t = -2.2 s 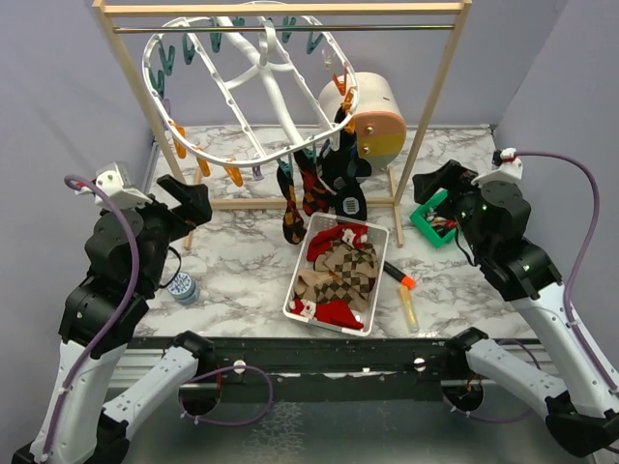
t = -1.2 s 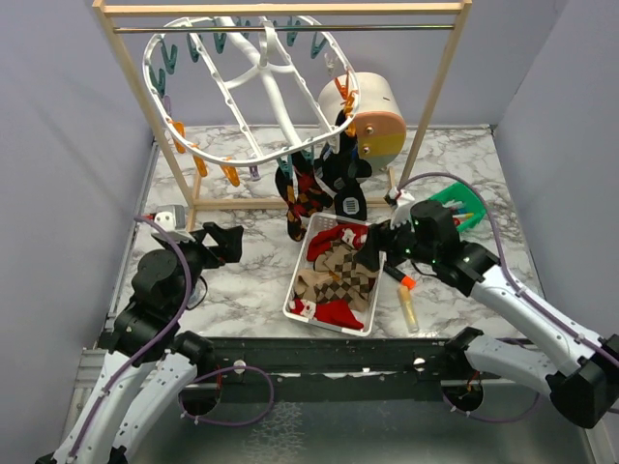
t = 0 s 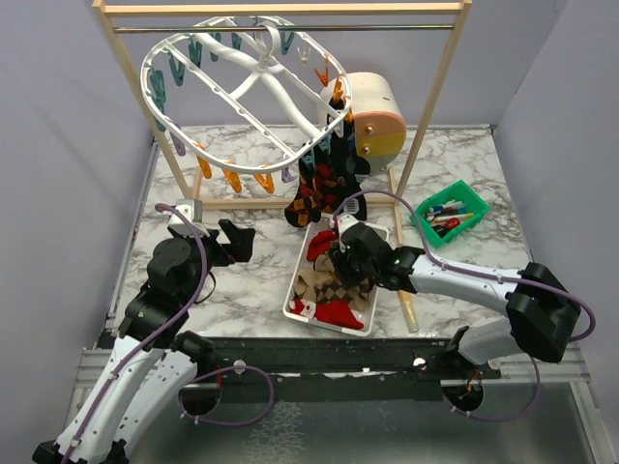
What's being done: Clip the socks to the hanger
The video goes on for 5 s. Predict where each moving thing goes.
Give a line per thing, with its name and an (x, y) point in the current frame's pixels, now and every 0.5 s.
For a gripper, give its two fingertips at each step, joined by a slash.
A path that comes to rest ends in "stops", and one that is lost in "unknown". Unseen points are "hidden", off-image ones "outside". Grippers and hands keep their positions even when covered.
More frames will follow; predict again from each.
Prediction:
tan and brown argyle sock: (340, 276) (340, 276) (340, 276) (339, 276) (335, 268) (334, 264) (335, 262) (335, 259) stops
robot's left gripper: (219, 229)/(253, 229) (218, 229)/(252, 229) (218, 229)/(251, 229) (218, 229)/(251, 229) (220, 230)/(253, 230) (220, 227)/(252, 226) (241, 221)/(266, 236) (270, 215)/(286, 247) (287, 210)/(298, 244) (301, 211)/(308, 245) (293, 212)/(303, 244)
robot's right gripper: (337, 274)/(350, 265) (335, 273)/(349, 264) (332, 278)/(350, 265) (340, 268)/(344, 265) (347, 250)/(347, 250) (359, 241)/(359, 241) (355, 234)/(355, 234) (354, 234)/(354, 234) (346, 240)/(346, 240) stops

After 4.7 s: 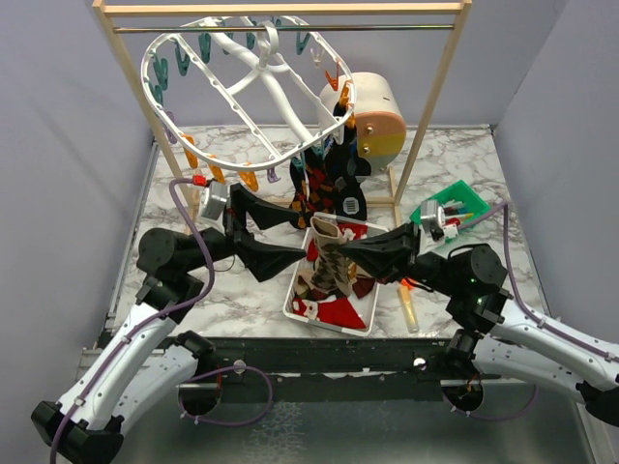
tan and brown argyle sock: (329, 257) (331, 258) (326, 255) (317, 251) (313, 246) (307, 244) (309, 244) (314, 244) (316, 245) (316, 248) (317, 251)
robot's left gripper: (299, 213)/(306, 248) (294, 211)/(305, 241) (293, 206)/(304, 241) (291, 202)/(303, 240) (288, 203)/(302, 239) (302, 195)/(312, 232) (301, 196)/(311, 235) (308, 194)/(317, 233) (312, 191)/(320, 229) (316, 200)/(319, 217) (318, 213)/(318, 213)
robot's right gripper: (340, 244)/(340, 244) (345, 242)/(345, 242) (333, 241)/(333, 241) (326, 238)/(326, 238) (319, 229)/(319, 229) (313, 227)/(313, 227) (315, 227)/(315, 227) (326, 227)/(326, 227) (324, 228)/(324, 228) (325, 229)/(325, 229) (328, 235)/(328, 235)

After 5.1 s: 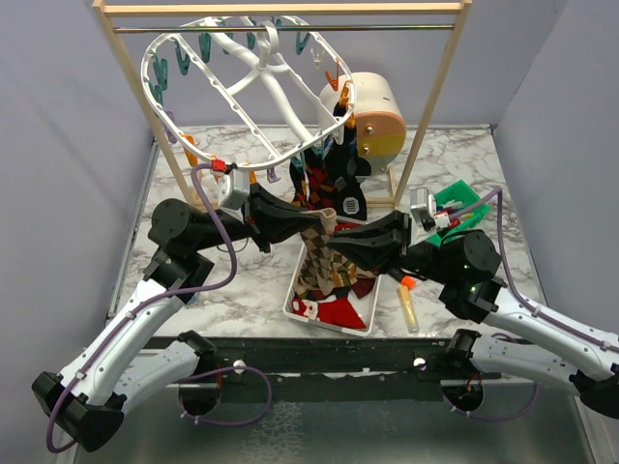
tan and brown argyle sock: (317, 251) (313, 256) (308, 261) (304, 266) (303, 268) (306, 266) (320, 259) (326, 257) stops
robot's left gripper: (318, 214)/(318, 214) (314, 223)/(314, 223) (310, 232)/(310, 232) (309, 237)/(309, 237) (307, 241)/(307, 241) (307, 239)/(308, 244) (300, 220)/(312, 263) (295, 210)/(312, 245) (295, 205)/(315, 236) (303, 205)/(319, 239) (316, 214)/(325, 244)
robot's right gripper: (328, 241)/(329, 235) (336, 236)/(349, 213) (333, 204)/(356, 189) (312, 230)/(331, 218) (311, 241)/(325, 231) (316, 240)/(316, 239) (331, 232)/(331, 232) (332, 226)/(332, 226) (330, 224)/(330, 224) (324, 224)/(324, 224) (321, 234)/(321, 234)

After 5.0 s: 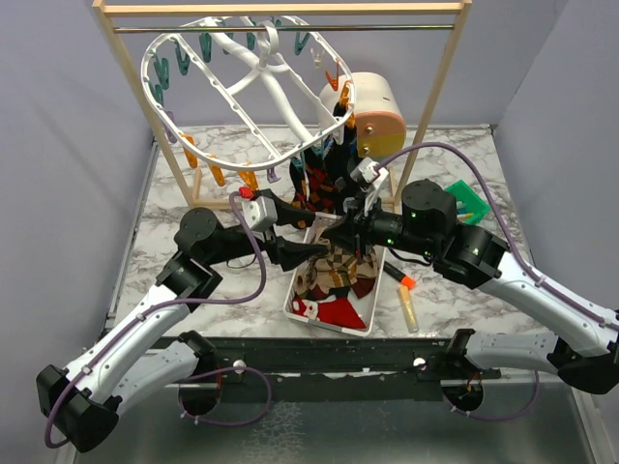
tan and brown argyle sock: (325, 257) (324, 259) (323, 261) (323, 261) (323, 260) (324, 258) (322, 260) (322, 260) (322, 260) (330, 257) (339, 253)
robot's left gripper: (316, 215)/(325, 244) (312, 215)/(321, 247) (318, 228)/(321, 243) (320, 235)/(320, 235) (319, 227)/(319, 227) (322, 230)/(322, 230) (322, 230)/(322, 230) (322, 230)/(322, 230) (322, 230)/(322, 230) (322, 230)/(322, 230) (306, 207)/(317, 240)
robot's right gripper: (321, 234)/(321, 234) (324, 239)/(324, 239) (323, 239)/(323, 239) (331, 240)/(331, 240) (339, 238)/(342, 236) (343, 232)/(357, 218) (331, 232)/(346, 216) (332, 235)/(347, 218) (332, 231)/(344, 217) (335, 232)/(340, 226) (344, 222)/(344, 222)

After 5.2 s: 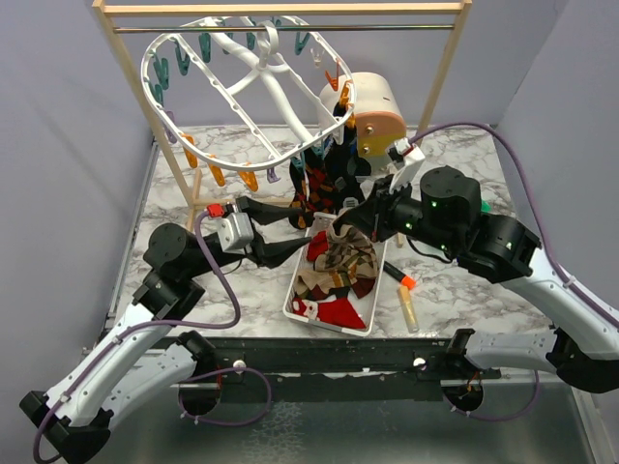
tan and brown argyle sock: (341, 252) (324, 235) (330, 235) (326, 236) (326, 236) (326, 236) (322, 240) (317, 245) (302, 247) (272, 243) (254, 241)
robot's left gripper: (304, 210)/(313, 235) (311, 210)/(319, 231) (311, 206)/(319, 225) (316, 208)/(321, 222) (317, 208)/(322, 223) (319, 208)/(324, 223) (322, 217)/(322, 217) (321, 219)/(321, 219) (292, 225)/(292, 225) (253, 223)/(253, 223) (249, 222)/(249, 222)
robot's right gripper: (345, 213)/(345, 213) (336, 200)/(336, 200) (334, 200)/(334, 200) (333, 201)/(333, 201) (333, 202)/(333, 202) (333, 202)/(333, 202) (333, 203)/(333, 203) (330, 215)/(345, 211) (350, 205)/(373, 196) (310, 199)/(330, 186) (281, 192)/(299, 181)

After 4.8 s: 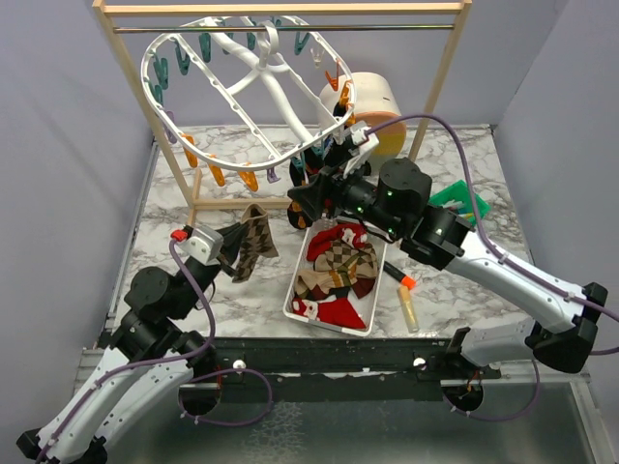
tan and brown argyle sock: (254, 241) (254, 241) (255, 242) (258, 239) (260, 237) (268, 231) (270, 228) (268, 227) (263, 230) (259, 233) (254, 236)
robot's left gripper: (248, 222)/(248, 222) (247, 221)/(247, 221) (246, 220)/(246, 220) (247, 220)/(247, 220) (252, 214)/(252, 214) (262, 208)/(262, 208) (265, 207)/(265, 207) (263, 205)/(263, 205) (256, 208)/(256, 208) (249, 212)/(249, 212) (244, 215)/(244, 215)
robot's right gripper: (289, 192)/(307, 180) (276, 184)/(294, 172) (266, 185)/(282, 177) (278, 169)/(284, 167) (298, 160)/(303, 159) (313, 157)/(318, 155) (323, 168)/(333, 166) (316, 187)/(331, 178) (294, 183)/(314, 174) (305, 165)/(328, 158) (319, 166)/(336, 156)

